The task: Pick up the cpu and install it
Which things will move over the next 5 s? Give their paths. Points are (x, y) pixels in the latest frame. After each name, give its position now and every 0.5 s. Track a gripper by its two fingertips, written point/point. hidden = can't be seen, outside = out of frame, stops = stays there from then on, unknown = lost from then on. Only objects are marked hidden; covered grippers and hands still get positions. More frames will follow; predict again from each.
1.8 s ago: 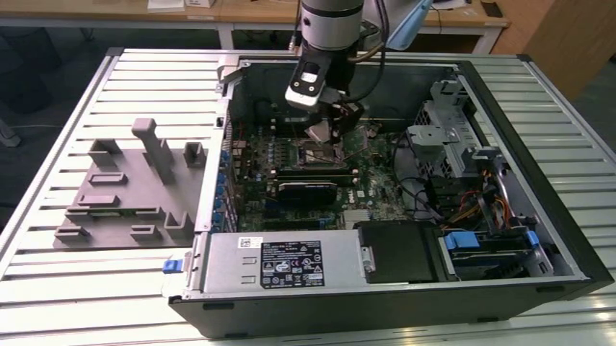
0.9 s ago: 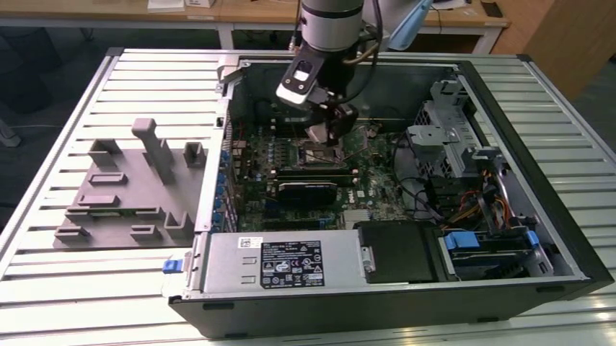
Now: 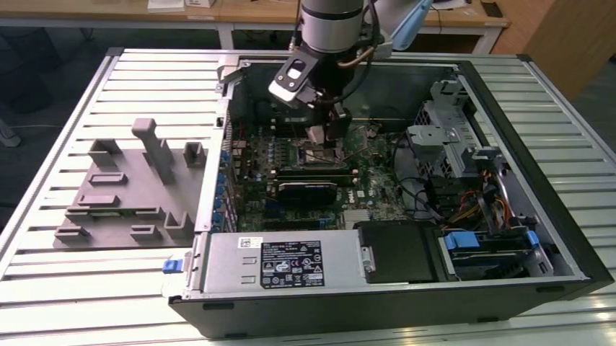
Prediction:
square silver CPU: (321, 134) (321, 134) (321, 135) (321, 135) (321, 136) (321, 140) (321, 143) stops
gripper: (329, 146)/(321, 129) (327, 147)/(322, 129) (326, 148)/(322, 130) (326, 148)/(322, 130) (325, 149)/(322, 131) (325, 153)/(323, 135) (324, 155)/(322, 137) stops

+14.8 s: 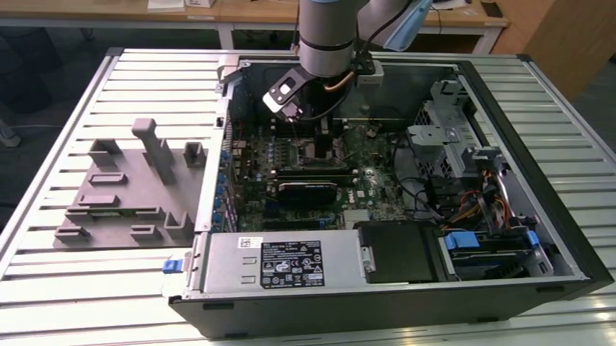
gripper: (320, 156)/(319, 137) (320, 153)/(319, 141) (320, 150)/(319, 145) (319, 147)/(319, 147) stops

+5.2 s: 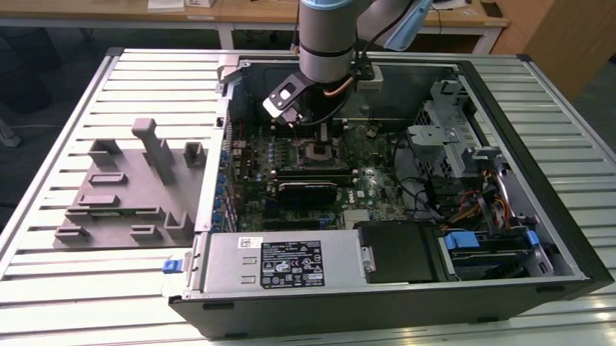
gripper: (319, 152)/(319, 151) (319, 150)/(319, 150) (320, 147)/(320, 147) (320, 144)/(320, 144) (321, 138)/(321, 138) (321, 133)/(321, 133) (322, 132)/(322, 132) (322, 132)/(322, 131) (322, 132)/(322, 131) (324, 131)/(324, 131) (330, 131)/(330, 131)

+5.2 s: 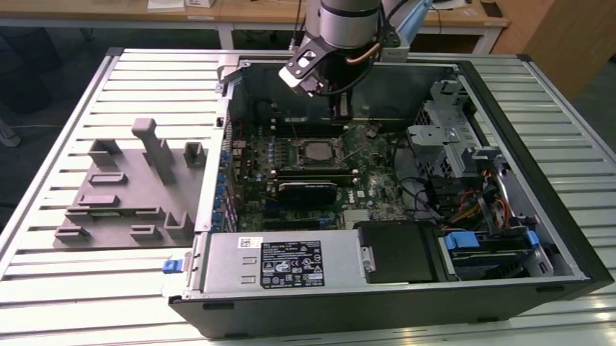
gripper: (334, 131)/(334, 131) (342, 131)/(342, 131) (349, 131)/(349, 131) (351, 130)/(351, 130) (351, 128)/(351, 128) (352, 128)/(352, 128) (357, 128)/(357, 128) (363, 128)/(363, 128) (369, 128)/(369, 128) stops

